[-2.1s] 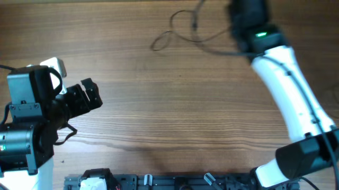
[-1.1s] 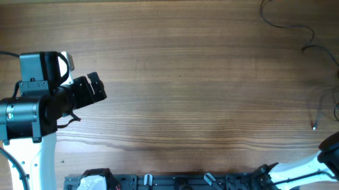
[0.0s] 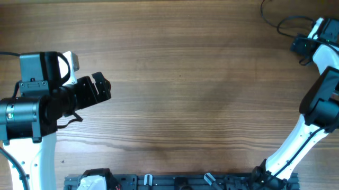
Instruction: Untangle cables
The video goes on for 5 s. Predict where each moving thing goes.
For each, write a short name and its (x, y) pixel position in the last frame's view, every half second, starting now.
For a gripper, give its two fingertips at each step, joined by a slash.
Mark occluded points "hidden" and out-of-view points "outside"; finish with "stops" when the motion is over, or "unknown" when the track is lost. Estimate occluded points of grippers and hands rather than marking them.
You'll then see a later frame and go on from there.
thin black cable with silver plug: hidden (330, 105) (328, 106) (325, 109) (324, 110) (328, 111) (331, 112) stops
robot's left gripper: (80, 96)/(109, 85) (81, 94)/(110, 84) (81, 96)/(111, 86) (83, 97)/(112, 87) (83, 97)/(112, 87) (86, 97)/(114, 87) (86, 96)/(115, 87) (85, 96)/(114, 86) (77, 86)/(108, 79) (65, 95)/(100, 90) (62, 106)/(98, 102)
robot's right gripper: (298, 43)/(311, 48) outside outside outside (318, 116)/(318, 116) outside outside (306, 88)/(311, 112) (246, 44)/(268, 41) (247, 116)/(281, 99) outside/(251, 164)

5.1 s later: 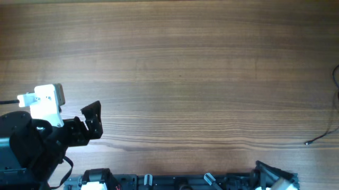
robot's left gripper: (62, 107)/(99, 103) (62, 107)/(99, 104) (61, 106)/(98, 103) (61, 106)/(98, 103) (61, 106)/(98, 103) (57, 115)/(96, 113) (49, 146)/(90, 144) (50, 148)/(91, 146) (49, 147)/(90, 144) (47, 144)/(89, 142) (47, 144)/(89, 142)
robot's right gripper: (227, 188)/(257, 161) (250, 130)/(299, 112) (247, 97)/(280, 86) (247, 101)/(273, 101) (249, 100)/(273, 102) (239, 102)/(264, 99) (239, 102)/(264, 99) (237, 104)/(265, 98) (234, 108)/(261, 100) (235, 107)/(262, 99) (238, 105)/(267, 96)

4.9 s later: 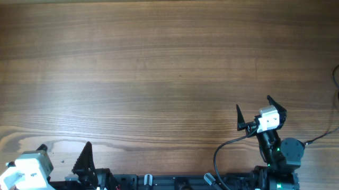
robot's left gripper: (47, 144)/(89, 142) (43, 169)/(86, 168) (57, 173)/(93, 172) (83, 100)/(114, 104) (87, 93)/(116, 98) (83, 103)/(108, 98) stops
robot's right gripper: (238, 105)/(267, 96) (238, 105)/(267, 96) (238, 105)/(267, 96) (238, 105)/(267, 96) (238, 105)/(267, 96) (238, 105)/(267, 96) (238, 105)/(267, 96) (237, 105)/(266, 96) (239, 102)/(265, 99) (251, 98)/(279, 101) (253, 98)/(281, 101)

